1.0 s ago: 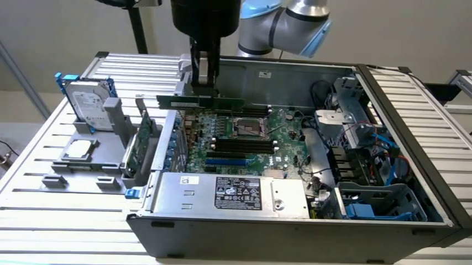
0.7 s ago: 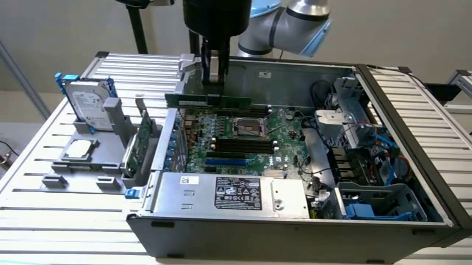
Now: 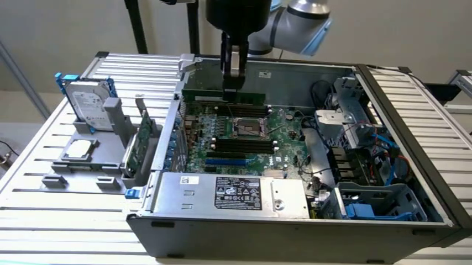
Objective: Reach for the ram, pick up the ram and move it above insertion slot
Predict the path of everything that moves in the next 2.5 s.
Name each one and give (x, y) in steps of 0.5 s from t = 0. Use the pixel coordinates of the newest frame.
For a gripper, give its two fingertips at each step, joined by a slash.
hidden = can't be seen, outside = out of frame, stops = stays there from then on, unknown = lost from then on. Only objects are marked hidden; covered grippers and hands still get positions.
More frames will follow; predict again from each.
green RAM stick: (223, 97) (230, 92) (236, 87) (240, 82) (244, 80) (246, 80)
gripper: (235, 97)/(235, 98) (241, 92)/(241, 93) (246, 86)/(246, 87) (250, 82)/(250, 83) (253, 80)/(253, 81) (255, 79)/(255, 80)

